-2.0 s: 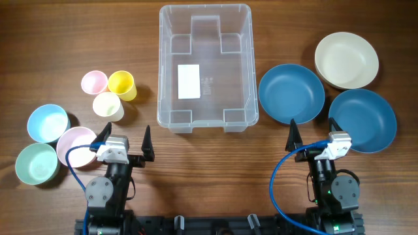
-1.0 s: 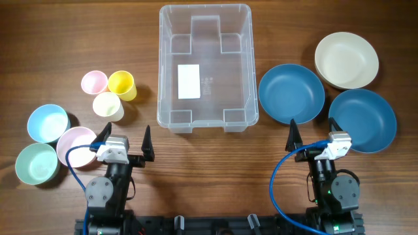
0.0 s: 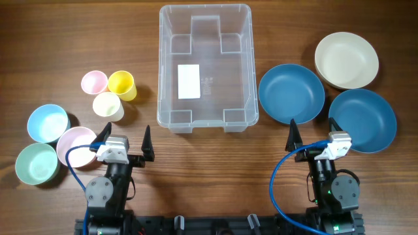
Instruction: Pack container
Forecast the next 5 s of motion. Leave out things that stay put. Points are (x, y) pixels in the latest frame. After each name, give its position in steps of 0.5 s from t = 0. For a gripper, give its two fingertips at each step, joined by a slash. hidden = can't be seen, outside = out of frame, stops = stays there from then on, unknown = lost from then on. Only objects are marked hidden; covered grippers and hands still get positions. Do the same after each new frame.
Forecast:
dark blue bowl: (362, 121) (362, 121) (362, 121) (362, 121) (362, 121) (364, 113) (366, 100) (369, 87) (303, 63) (220, 36) (205, 52)
robot's left gripper: (111, 124)/(147, 126) (111, 125)/(144, 124) (102, 112)/(138, 105) (105, 113)/(140, 106) stops
robot's right gripper: (294, 120)/(328, 119) (293, 118)/(326, 120) (302, 104)/(340, 111) (361, 101)/(387, 131) (379, 133)/(392, 165) (371, 142)/(378, 160) (370, 151)/(370, 152) (389, 132)/(389, 132) (328, 62)/(328, 62) (244, 21)/(244, 21) (234, 45)/(238, 45)

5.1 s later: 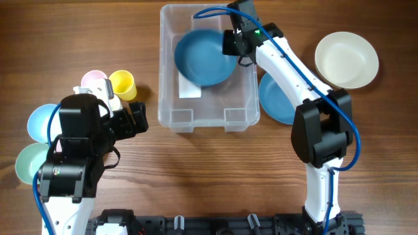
dark blue bowl: (206, 57) (206, 63) stops
dark blue bowl: (291, 94) (291, 94) (291, 94) (291, 94) (299, 64) (297, 30) (217, 22) (207, 45) (205, 65) stops
robot's right gripper: (228, 44)/(241, 45) (313, 21)/(340, 41) (308, 89)/(334, 109) (305, 111)/(317, 122) (309, 115)/(309, 115) (336, 41)/(336, 41) (258, 21)/(258, 21) (235, 52)/(244, 53) (326, 9)/(348, 28) (368, 75)/(382, 99) (355, 92)/(356, 94)

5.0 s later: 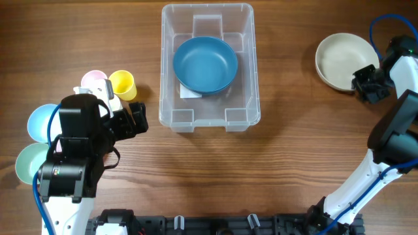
dark blue bowl: (206, 67) (206, 67) (206, 67) (206, 67) (206, 67) (206, 66) (206, 62) (205, 61) stops
dark blue bowl: (205, 65) (205, 65) (205, 65) (205, 65) (205, 65) (205, 64) (205, 61) (205, 60) (205, 60) (204, 58) (204, 56)
cream bowl: (347, 62) (334, 60) (258, 30) (201, 47) (206, 63) (206, 63) (206, 60) (205, 59) (205, 59) (204, 57) (204, 54)
robot's right gripper: (355, 92)/(356, 94) (352, 86)/(352, 87) (280, 16)/(280, 16) (231, 60)/(231, 60) (238, 58)/(243, 58) (224, 104)/(224, 104) (212, 90)/(213, 90) (222, 107)/(223, 107) (215, 101)/(215, 101) (213, 89)/(213, 89) (227, 119)/(227, 119)

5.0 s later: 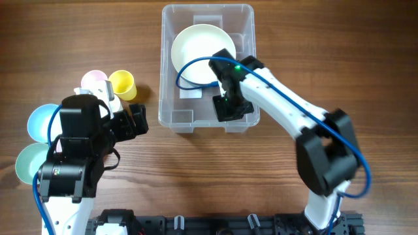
dark blue bowl: (204, 58) (204, 58) (204, 65) (204, 70) stops
dark blue bowl: (204, 56) (204, 57) (204, 63) (204, 69) stops
cream bowl: (204, 54) (204, 55) (204, 61) (204, 67) stops
clear plastic container: (209, 67) (209, 68) (208, 75) (208, 81) stops
pink cup: (95, 84) (95, 84) (95, 84) (95, 84) (95, 84) (95, 84) (95, 84) (94, 80) (86, 62) (127, 67) (213, 99)
robot's left gripper: (108, 115)/(143, 108) (108, 115)/(143, 108) (108, 115)/(143, 108) (104, 111)/(139, 103) (87, 72)/(122, 59) (75, 74)/(105, 56) (66, 97)/(90, 75) (81, 90)/(87, 84) (82, 84)/(82, 84) (137, 49)/(137, 49) (219, 100)/(219, 100)
robot's right gripper: (227, 119)/(228, 119) (216, 113)/(216, 113) (207, 135)/(207, 135) (221, 102)/(224, 101) (294, 50)/(323, 57) (286, 61)/(314, 66) (285, 65)/(312, 69) (285, 66)/(311, 71) (285, 67)/(311, 71) (329, 56)/(352, 70) (362, 66)/(382, 85)

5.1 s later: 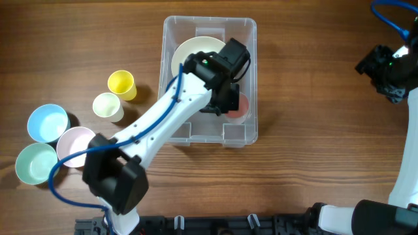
pink cup: (236, 108) (233, 114) (232, 122) (234, 123) (236, 125) stops
cream cup: (108, 107) (108, 107) (108, 107) (108, 107) (108, 107) (108, 107) (109, 107) (112, 107) (119, 113) (183, 100) (228, 108)
robot's left gripper: (223, 108)/(223, 108) (222, 114)/(222, 114) (221, 123)/(221, 123) (224, 126)/(230, 126) (195, 94)/(215, 94) (81, 93)/(102, 79) (97, 126)/(115, 112) (104, 120)/(112, 115) (110, 121)/(110, 121) (157, 93)/(157, 93) (225, 117)/(225, 117)

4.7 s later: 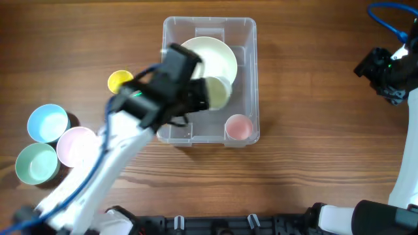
cream cup: (214, 93) (237, 117) (233, 125) (237, 121) stops
yellow cup: (122, 86) (122, 86) (122, 86) (122, 86) (122, 86) (125, 87) (165, 79) (203, 93) (237, 115) stops
robot's left gripper: (199, 95)/(199, 95) (227, 119)/(227, 119) (217, 129)/(221, 128) (202, 113)/(215, 111) (101, 82)/(119, 70) (119, 97)/(119, 97) (147, 76)/(147, 76) (221, 107)/(221, 107) (216, 115)/(229, 114) (151, 98)/(171, 92) (65, 133)/(81, 114)

